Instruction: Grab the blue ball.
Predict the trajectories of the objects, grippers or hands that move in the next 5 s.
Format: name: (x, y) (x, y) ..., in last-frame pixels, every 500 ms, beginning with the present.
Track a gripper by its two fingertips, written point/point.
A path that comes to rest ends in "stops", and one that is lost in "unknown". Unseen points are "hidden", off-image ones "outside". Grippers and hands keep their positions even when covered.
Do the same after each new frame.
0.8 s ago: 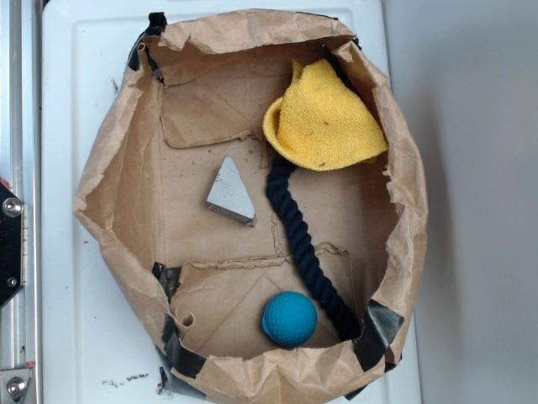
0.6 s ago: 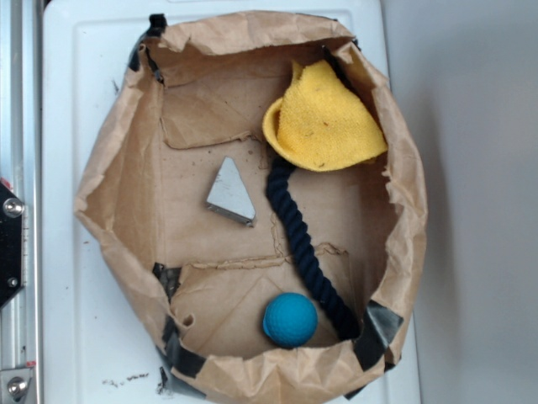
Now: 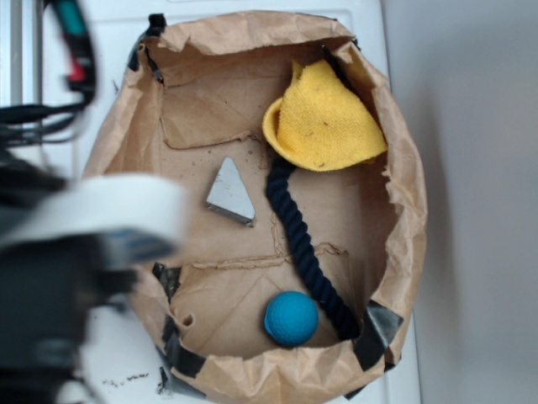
blue ball: (290, 319) (290, 319) hidden hidden (293, 322) (264, 297) (266, 309) (293, 340) (301, 345) (301, 348) (302, 351)
black robot gripper: outside (195, 181)/(189, 311) (227, 211)/(219, 330) (252, 238)/(242, 346) (248, 248)/(240, 352) (224, 217)/(198, 329) (232, 196)/(194, 311) (268, 196)/(230, 306) (282, 206)/(245, 310) (282, 237)/(248, 331) (282, 274)/(254, 358)

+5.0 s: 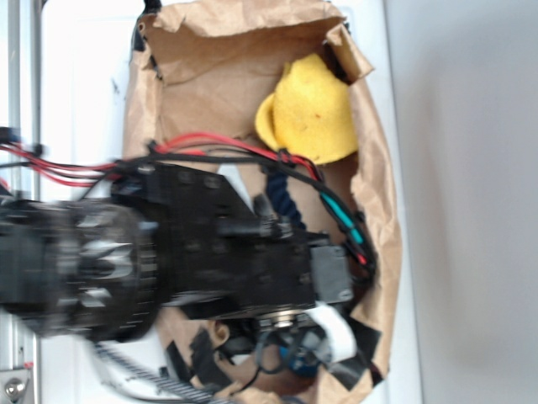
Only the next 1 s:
blue ball: (302, 351) (295, 351) (289, 350)
black robot gripper: (282, 274)/(254, 358) (285, 281)/(257, 358) (289, 288)/(259, 358)

